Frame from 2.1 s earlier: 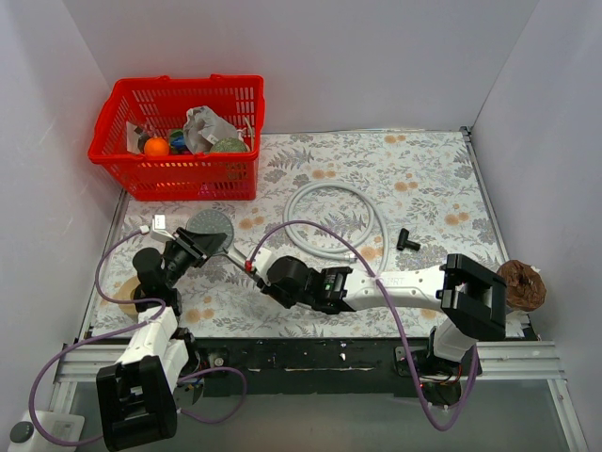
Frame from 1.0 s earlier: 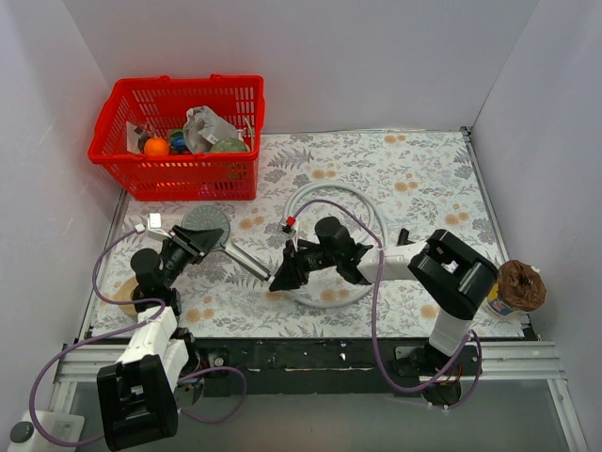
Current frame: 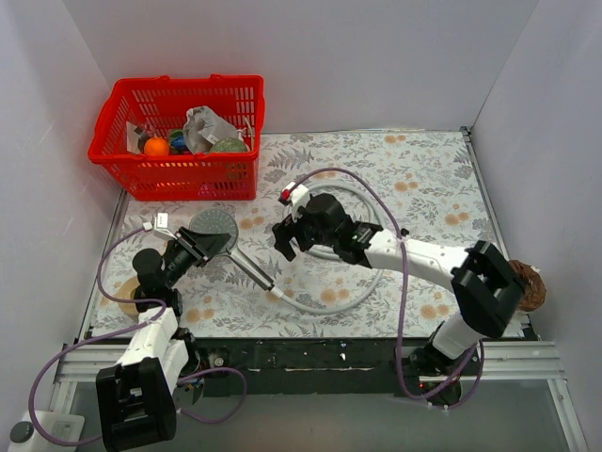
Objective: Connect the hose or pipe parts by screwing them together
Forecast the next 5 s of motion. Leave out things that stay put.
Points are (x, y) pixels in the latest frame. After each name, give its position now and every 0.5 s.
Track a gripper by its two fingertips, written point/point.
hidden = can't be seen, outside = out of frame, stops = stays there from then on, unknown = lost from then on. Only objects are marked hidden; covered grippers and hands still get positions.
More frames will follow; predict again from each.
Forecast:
robot's right gripper: (275, 245)/(295, 225) (284, 269)/(305, 246) (275, 298)/(289, 276) (273, 296)/(280, 285) (271, 293)/(275, 286) (270, 290)/(272, 286) (269, 288)/(270, 287) (264, 264)/(275, 249) (262, 294)/(276, 268) (275, 296)/(280, 286) (272, 294)/(276, 287)

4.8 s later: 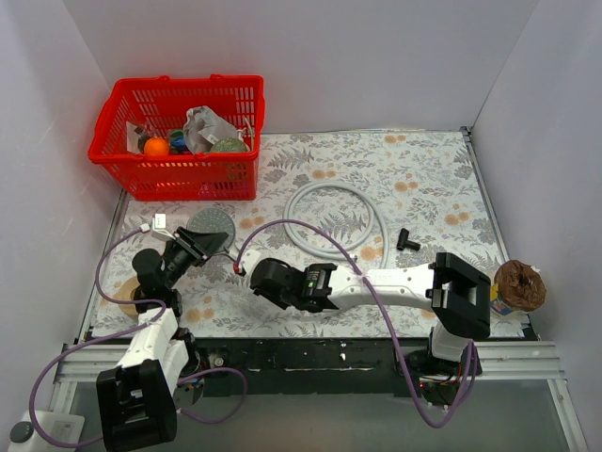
robot's right gripper: (274, 293)/(278, 286) (272, 289)/(276, 284) (272, 288)/(273, 285) (273, 278)/(277, 271) (274, 268)/(287, 247) (274, 298)/(285, 276) (274, 290)/(278, 283) (268, 294)/(271, 289) (263, 294)/(264, 293) (263, 288)/(264, 283) (271, 273)/(283, 253)

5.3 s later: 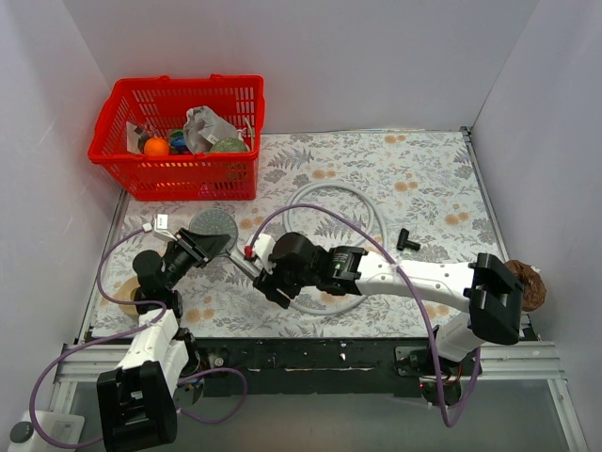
gray shower head: (229, 248) (227, 246) (226, 244) (224, 240) (224, 235) (225, 232) (228, 241) (231, 246) (237, 244) stops
robot's left gripper: (226, 237)/(228, 235) (225, 236)/(227, 234) (223, 235)/(226, 233) (222, 231)/(224, 229) (226, 234)/(228, 232) (221, 222)/(226, 218) (218, 236)/(232, 231) (217, 248)/(237, 239) (197, 225)/(223, 221) (265, 197)/(290, 218) (304, 221)/(317, 251)
robot's right gripper: (268, 295)/(278, 273) (274, 294)/(278, 287) (271, 293)/(275, 286) (269, 289)/(271, 284) (265, 280)/(270, 268) (294, 240)/(318, 223) (331, 255)/(360, 247) (333, 253)/(363, 246) (338, 240)/(369, 237) (375, 233)/(405, 241) (393, 237)/(420, 248)

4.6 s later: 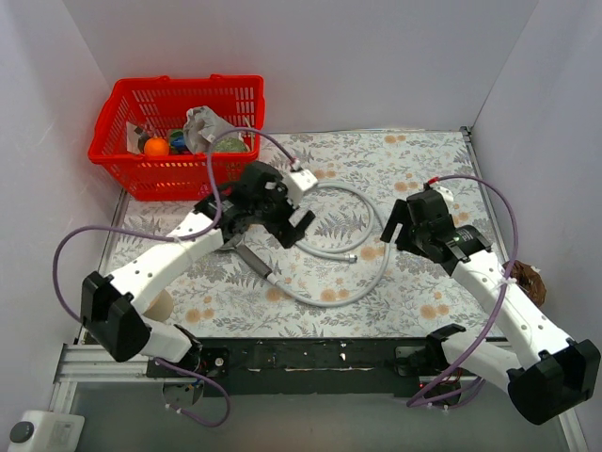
robot's left gripper: (281, 210)/(303, 236) (316, 234)/(322, 251) (331, 253)/(336, 269) (337, 259)/(339, 272) (334, 270)/(333, 288) (343, 264)/(342, 287) (346, 266)/(344, 285) (348, 274)/(348, 281) (349, 264)/(346, 283) (343, 264)/(340, 280) (343, 267)/(340, 279)
robot's right gripper: (385, 234)/(413, 245) (395, 237)/(421, 248) (409, 230)/(433, 244) (409, 233)/(431, 246) (408, 234)/(429, 247) (406, 239)/(427, 252) stops

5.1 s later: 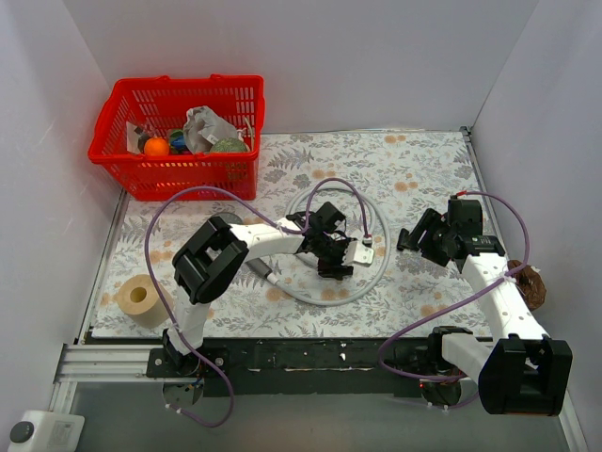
light gray coiled hose: (333, 246) (333, 246) (333, 246) (334, 247) (335, 250) (336, 252) (335, 254) (332, 260) (331, 264) stops
black T-shaped fitting: (407, 241) (407, 241) (407, 241) (407, 241) (407, 241) (408, 242) (409, 242) (394, 224) (375, 220) (343, 259) (342, 261)
robot's left gripper: (343, 266)/(340, 279) (345, 266)/(342, 279) (346, 271)/(345, 277) (348, 263)/(348, 269) (335, 241)/(335, 248) (319, 254)/(320, 261) (311, 251)/(313, 258) (306, 233)/(308, 240) (304, 252)/(305, 259) (292, 261)/(293, 268) (285, 268)/(286, 276)
robot's right gripper: (405, 242)/(423, 253) (407, 241)/(424, 252) (407, 241)/(426, 254) (412, 249)/(430, 262) (402, 216)/(421, 224) (403, 230)/(419, 235) (407, 237)/(409, 238) (388, 211)/(393, 212) (365, 208)/(371, 208) (333, 259)/(339, 257) (327, 258)/(343, 251)

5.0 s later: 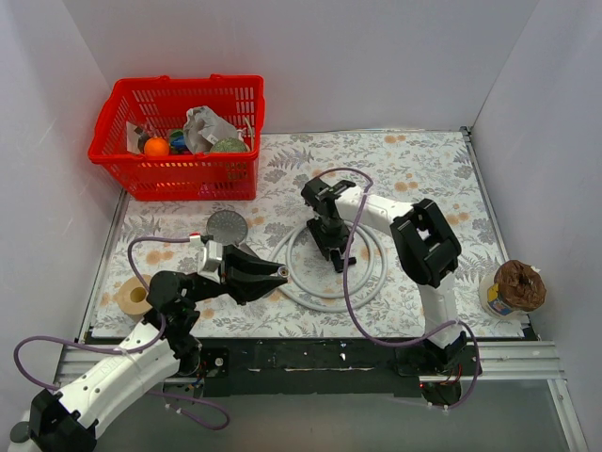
black T-shaped fitting: (341, 261) (344, 261) (348, 262) (354, 262) (347, 249) (310, 214) (292, 223) (288, 237) stops
robot's left gripper: (286, 268)/(287, 275) (284, 268)/(285, 276) (285, 269)/(286, 276) (282, 268)/(284, 276) (282, 269)/(283, 277) (283, 265)/(285, 273) (285, 260)/(287, 268) (281, 250)/(283, 258) (280, 249)/(282, 257) (281, 248)/(282, 256) (281, 243)/(283, 251)
robot's right gripper: (328, 258)/(342, 252) (333, 255)/(349, 250) (336, 257)/(351, 253) (345, 260)/(355, 259) (339, 249)/(345, 249) (299, 187)/(305, 183) (282, 219)/(285, 211) (281, 234)/(283, 226) (278, 240)/(279, 232) stops

